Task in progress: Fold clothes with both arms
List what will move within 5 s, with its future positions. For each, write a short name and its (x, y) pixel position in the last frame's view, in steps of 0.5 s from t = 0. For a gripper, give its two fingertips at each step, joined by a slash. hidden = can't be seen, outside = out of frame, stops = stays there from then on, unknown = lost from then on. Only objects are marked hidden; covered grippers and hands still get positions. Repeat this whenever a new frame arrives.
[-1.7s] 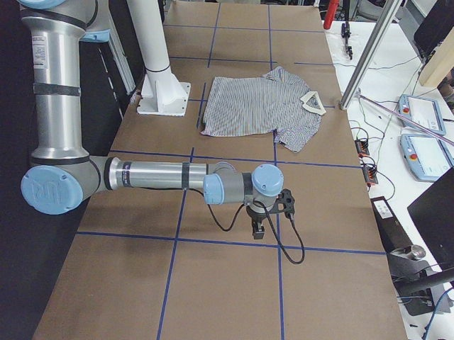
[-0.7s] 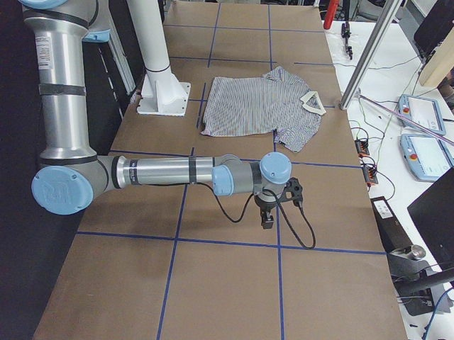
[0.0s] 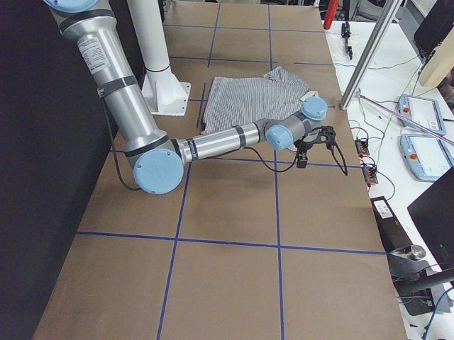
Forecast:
robot's left gripper: outside/(253, 1) outside/(253, 1) outside/(253, 1) outside/(253, 1) outside/(253, 0) outside/(253, 0) outside outside/(260, 1) (276, 23)/(275, 27) (284, 56)/(285, 62) (285, 66)/(286, 72)
robot's right gripper: (298, 148)/(299, 167) (301, 142)/(298, 157) (298, 144)/(295, 155) (296, 147)/(294, 154) (298, 141)/(298, 141) (296, 118)/(296, 118) (297, 115)/(297, 115) (299, 106)/(298, 113) (294, 98)/(292, 113) (283, 106)/(281, 122) (281, 108)/(279, 124)

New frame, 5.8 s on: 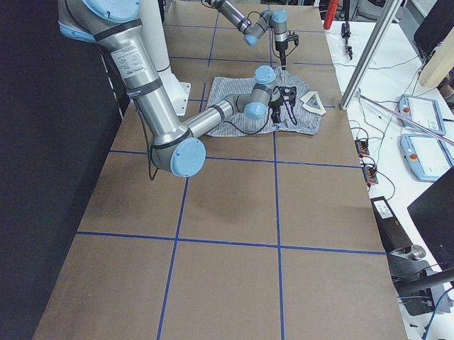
robot's left gripper: (283, 67)/(284, 71) (283, 68)/(283, 71) (281, 68)/(282, 68) (281, 70)/(281, 71) (289, 82)/(289, 82) (293, 86)/(293, 86) (292, 87)/(293, 89) (275, 75)/(276, 78) (266, 71)/(267, 74) stops
robot's right gripper: (281, 106)/(279, 122) (281, 106)/(279, 122) (281, 106)/(279, 122) (281, 107)/(279, 123) (280, 108)/(278, 124) (280, 108)/(278, 124) (279, 108)/(277, 124) (260, 108)/(254, 124) (231, 116)/(222, 129) (217, 120)/(207, 131) (215, 124)/(205, 135)

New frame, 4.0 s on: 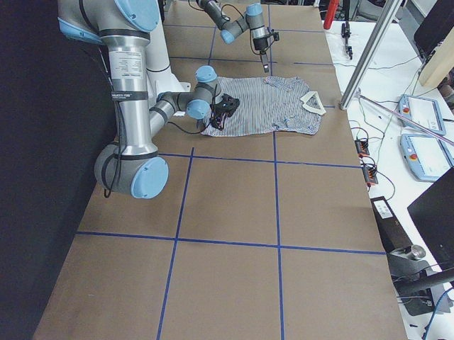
robot's left gripper: (266, 71)/(267, 74) (266, 72)/(267, 74) (266, 72)/(267, 75) (266, 73)/(267, 75) (266, 73)/(267, 75) (266, 73)/(267, 75) (249, 69)/(251, 72) (225, 73)/(228, 76) (217, 76)/(219, 80) stops
robot's right gripper: (231, 116)/(222, 129) (217, 120)/(207, 131) (215, 124)/(205, 135) (213, 128)/(204, 137) (208, 133)/(206, 135) (206, 130)/(206, 130) (210, 126)/(210, 126) stops

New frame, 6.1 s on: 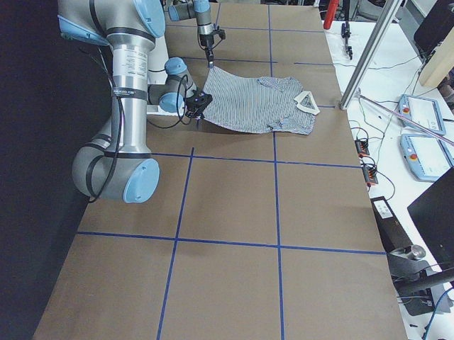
striped polo shirt: (258, 103) (265, 104) (273, 105) (278, 106) (280, 106) (280, 106) (280, 106) (280, 106) (280, 106) (280, 106) (275, 108)
robot's left gripper: (212, 70)/(212, 70) (220, 61)/(220, 61) (251, 63)/(251, 64) (274, 70)/(274, 70) (280, 74)/(280, 74) (281, 74)/(282, 76) (282, 69)/(284, 73) (280, 67)/(282, 70) stops
robot's right gripper: (204, 119)/(204, 119) (214, 113)/(214, 114) (253, 115)/(253, 115) (284, 121)/(284, 121) (295, 124)/(295, 124) (298, 122)/(295, 126) (292, 114)/(286, 123) (269, 118)/(262, 128) (259, 122)/(252, 132) (256, 125)/(249, 134) (253, 130)/(253, 130)

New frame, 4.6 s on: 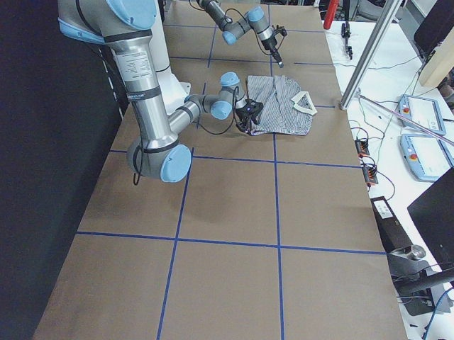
striped polo shirt: (280, 106) (274, 108) (266, 112) (242, 116) (217, 121) (214, 122) (214, 122) (214, 122) (214, 122) (224, 116) (239, 109)
robot's left gripper: (280, 66)/(282, 69) (280, 66)/(282, 69) (280, 65)/(282, 68) (280, 64)/(282, 67) (269, 67)/(271, 69) (240, 79)/(243, 81) (227, 82)/(229, 85) (225, 85)/(227, 88) (227, 87)/(229, 90) (234, 85)/(234, 85) (269, 74)/(269, 74)
robot's right gripper: (256, 125)/(249, 134) (253, 130)/(253, 130) (228, 127)/(228, 127) (177, 110)/(176, 111) (171, 103)/(165, 111) (219, 100)/(208, 114) (242, 106)/(232, 121) stops

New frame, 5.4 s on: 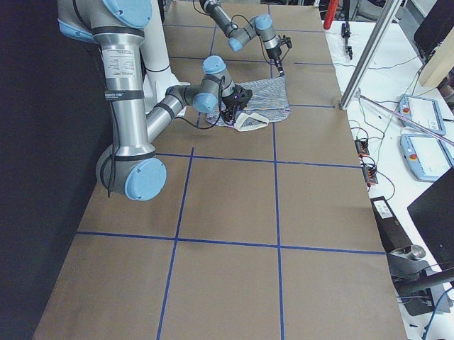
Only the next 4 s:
robot's left gripper: (290, 80)/(290, 80) (297, 79)/(298, 81) (284, 65)/(284, 67) (275, 58)/(275, 60) stops
robot's right gripper: (246, 106)/(236, 121) (248, 100)/(239, 114) (252, 94)/(245, 107) (241, 93)/(238, 105) (226, 93)/(228, 102) (219, 94)/(223, 100) (213, 96)/(218, 101) stops

